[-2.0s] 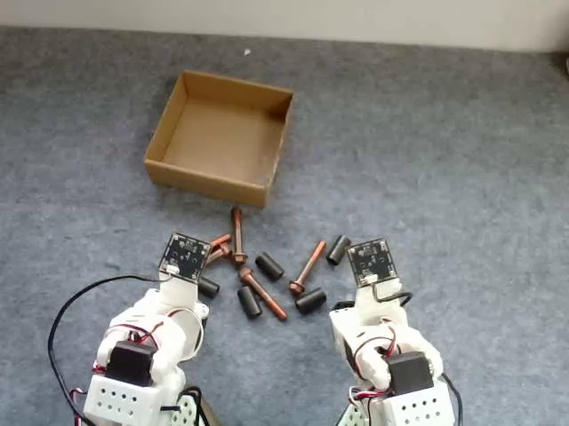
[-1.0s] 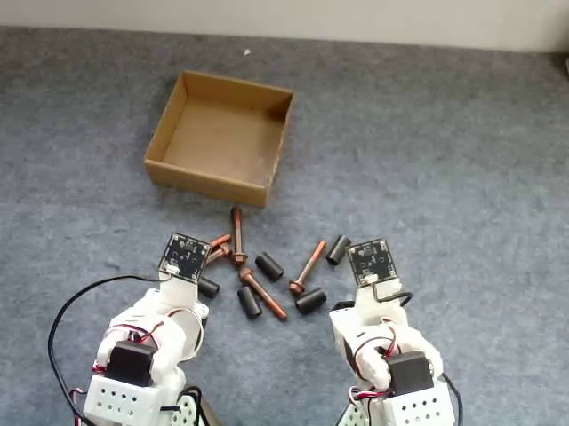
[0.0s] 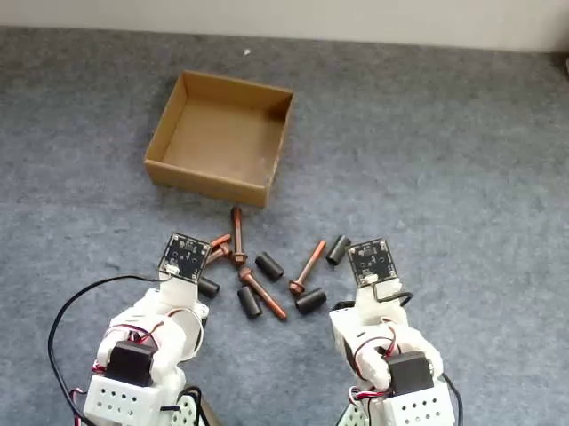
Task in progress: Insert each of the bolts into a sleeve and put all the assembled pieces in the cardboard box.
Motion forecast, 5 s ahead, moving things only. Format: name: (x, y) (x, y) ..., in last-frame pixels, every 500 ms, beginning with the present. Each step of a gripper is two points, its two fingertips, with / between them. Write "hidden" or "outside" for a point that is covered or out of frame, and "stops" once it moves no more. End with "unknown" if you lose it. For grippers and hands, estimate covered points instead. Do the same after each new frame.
left gripper: (180, 295)/(189, 297) (152, 289)/(161, 291) (132, 286)/(141, 286) (132, 286)/(141, 286) (132, 286)/(141, 286) (132, 286)/(141, 286) (132, 286)/(141, 286) (132, 286)/(141, 286) (132, 286)/(141, 286) (140, 274)/(155, 280) (156, 261)/(175, 277)
right gripper: (347, 304)/(360, 301) (374, 278)/(393, 278) (369, 243)/(398, 245) (337, 243)/(370, 250) (330, 246)/(364, 251) (323, 250)/(359, 253) (334, 252)/(367, 252) (333, 257)/(358, 257) (335, 249)/(356, 249) (347, 252)/(366, 253) (357, 257)/(376, 259)

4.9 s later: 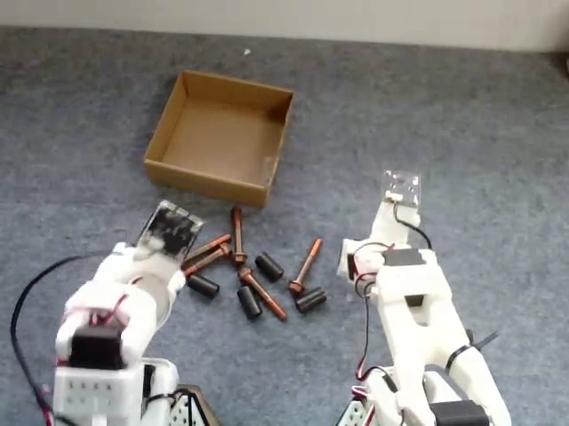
black sleeve: hidden hidden hidden hidden hidden hidden (365, 230) (370, 201) (330, 216) (290, 230) (251, 245)
copper bolt: (204, 263) hidden hidden (204, 263) (204, 264) (205, 264) hidden (200, 178) (209, 187) (218, 196) (228, 205)
left gripper: (149, 262)/(168, 275) (185, 257)/(205, 286) (201, 247)/(219, 272) (193, 241)/(212, 266) (199, 245)/(215, 265) (208, 247)/(218, 256) (201, 216)/(214, 221) (196, 167)/(215, 170) (203, 175)/(223, 178) (210, 183)/(231, 186) (217, 191)/(239, 194)
right gripper: (357, 256)/(376, 259) (357, 258)/(376, 261) (357, 258)/(376, 261) (357, 258)/(376, 261) (357, 258)/(376, 261) (356, 253)/(376, 256) (353, 228)/(374, 232) (356, 203)/(378, 209) (317, 221)/(338, 219) (278, 238)/(298, 229) (239, 256)/(259, 240)

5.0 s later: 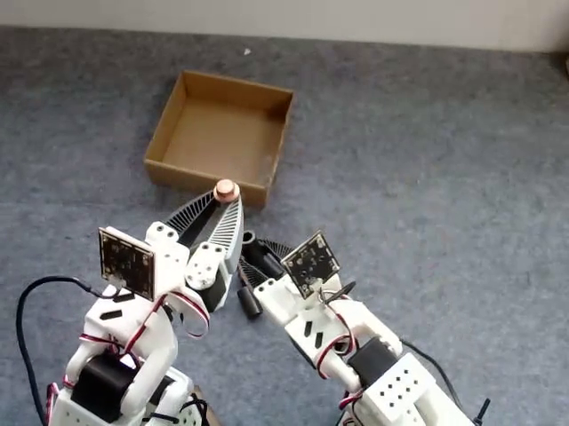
black sleeve: (251, 245) (244, 255) hidden hidden hidden (265, 240) (291, 231) (293, 198) (261, 125) hidden (264, 152)
copper bolt: (228, 205) (228, 206) (230, 213) (232, 219) (234, 225) (265, 238) (291, 230) (294, 196) (262, 125) hidden (264, 153)
left gripper: (217, 191)/(239, 194) (217, 191)/(239, 195) (218, 195)/(244, 200) (219, 200)/(248, 204) (220, 198)/(250, 205) (185, 217)/(234, 227) (110, 235)/(158, 228) (101, 272)/(143, 275) (103, 262)/(149, 277) stops
right gripper: (239, 256)/(259, 240) (233, 269)/(248, 243) (233, 262)/(248, 237) (233, 256)/(248, 232) (233, 250)/(248, 227) (254, 247)/(273, 228) (278, 232)/(300, 223) (280, 200)/(302, 194) (250, 134)/(271, 128) (251, 147)/(273, 141) (263, 164)/(289, 156)

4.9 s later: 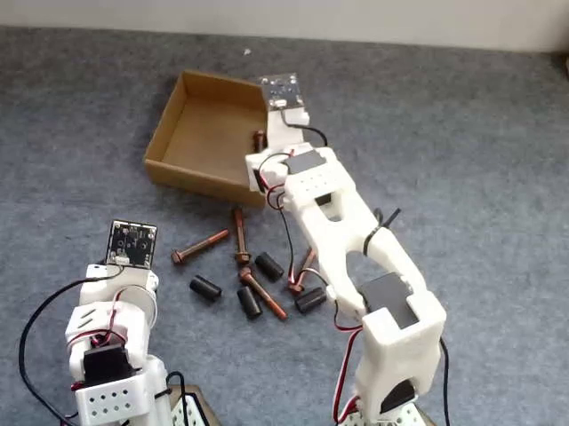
cardboard box: (220, 138) (237, 149) stops
black sleeve: (260, 152) (283, 151) stops
copper bolt: (260, 154) (284, 152) stops
black sleeve: (269, 266) (269, 266) (269, 266) (269, 266) hidden hidden hidden (369, 221) (382, 219) (396, 216) (401, 216)
left gripper: (103, 260)/(149, 277) (103, 260)/(149, 277) (103, 260)/(149, 277) (103, 260)/(149, 277) (103, 260)/(149, 277) (100, 259)/(147, 276) (95, 258)/(144, 274) (98, 256)/(148, 271) (133, 250)/(180, 264) (167, 244)/(211, 257) (199, 252)/(240, 268)
right gripper: (254, 166)/(279, 157) (296, 156)/(326, 154) (298, 164)/(330, 158) (270, 245)/(298, 231) (261, 273)/(286, 256) (289, 258)/(312, 248) (325, 238)/(347, 236) (357, 220)/(378, 225) (370, 216)/(390, 225) (383, 213)/(403, 224) (389, 211)/(408, 224)

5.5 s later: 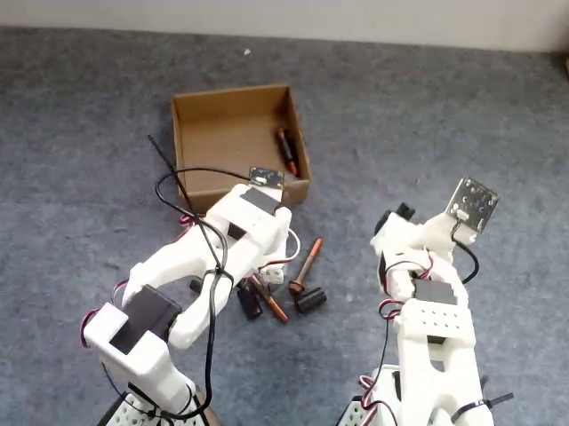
black sleeve: (401, 216) (401, 216) (401, 216) (401, 216) (401, 216) (401, 216) (396, 217) (384, 219) (371, 222) (346, 230) (302, 247)
black sleeve: (250, 302) (250, 302) (250, 302) (250, 302) (250, 302) (249, 302) (245, 302) (236, 299) (228, 296) (222, 294) (222, 294)
left gripper: (229, 269)/(269, 289) (226, 260)/(264, 276) (223, 250)/(260, 263) (228, 264)/(262, 277) (240, 279)/(273, 293) (250, 281)/(273, 290) (244, 272)/(259, 277) (234, 248)/(249, 253) (225, 225)/(240, 229) (216, 208)/(233, 211) (210, 201)/(230, 203)
right gripper: (389, 211)/(408, 224) (389, 211)/(408, 224) (389, 211)/(408, 224) (389, 211)/(408, 224) (389, 211)/(408, 224) (389, 211)/(408, 224) (383, 213)/(403, 224) (371, 217)/(391, 226) (358, 221)/(379, 228) (333, 231)/(354, 233) (289, 251)/(309, 245)

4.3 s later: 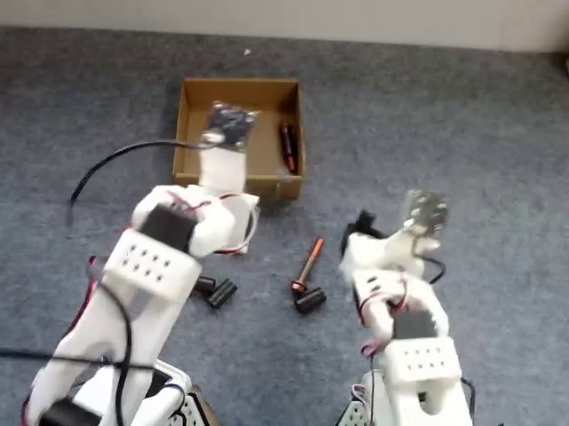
black sleeve: (364, 224) (320, 241) (275, 258) (258, 264) (258, 264) (258, 265) (281, 250) (285, 214) (266, 170) (262, 134) (271, 145)
copper bolt: hidden hidden (214, 206) (223, 213) (237, 226) (250, 242) (279, 243) (286, 211) (267, 168) (263, 134) (270, 141)
left gripper: (219, 210)/(235, 215) (213, 204)/(231, 206) (207, 197)/(228, 198) (212, 203)/(236, 204) (225, 216)/(250, 219) (233, 227)/(263, 234) (190, 216)/(228, 221) (146, 226)/(189, 224) (117, 256)/(166, 247) (107, 262)/(156, 253) (106, 262)/(155, 253)
right gripper: (350, 224)/(372, 229) (306, 243)/(327, 240) (262, 263)/(283, 251) (245, 271)/(265, 255) (245, 271)/(265, 253) (245, 271)/(265, 252) (268, 254)/(289, 239) (272, 217)/(294, 206) (254, 174)/(276, 166) (250, 140)/(272, 132) (262, 152)/(291, 142)

